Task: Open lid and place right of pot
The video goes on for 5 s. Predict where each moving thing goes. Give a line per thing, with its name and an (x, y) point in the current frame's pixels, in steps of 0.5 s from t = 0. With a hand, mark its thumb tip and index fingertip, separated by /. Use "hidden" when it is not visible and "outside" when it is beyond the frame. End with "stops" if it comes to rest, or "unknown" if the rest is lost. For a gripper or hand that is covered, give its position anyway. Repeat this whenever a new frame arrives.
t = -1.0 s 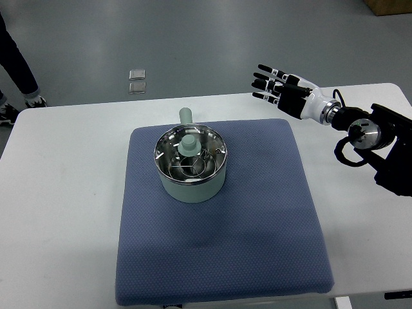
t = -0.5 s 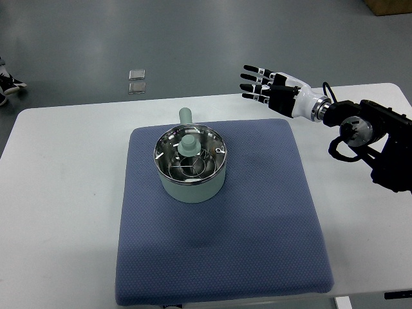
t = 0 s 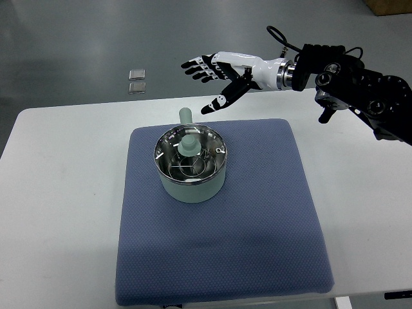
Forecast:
glass lid with green knob: (191, 153) (191, 153) (191, 153) (191, 153) (191, 153) (190, 153) (190, 152) (191, 152) (191, 150) (187, 147) (215, 154)
white and black robot hand: (202, 112)/(182, 66) (207, 137)/(162, 113) (204, 138)/(156, 119) (198, 134)/(154, 114) (200, 151)/(159, 132) (199, 151)/(167, 139) (195, 147)/(176, 144) (195, 145)/(178, 143) (196, 142)/(179, 140) (193, 138)/(176, 137) (222, 146)/(205, 144)

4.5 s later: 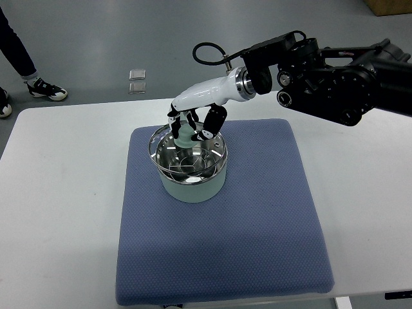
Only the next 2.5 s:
glass lid with green knob: (187, 147) (215, 154) (244, 161) (264, 169) (262, 174) (262, 174)
white and black robot hand: (193, 138)/(176, 137) (222, 146)/(205, 144) (251, 154)/(235, 150) (272, 163)/(257, 158) (270, 141)/(240, 105) (286, 88)/(256, 75)

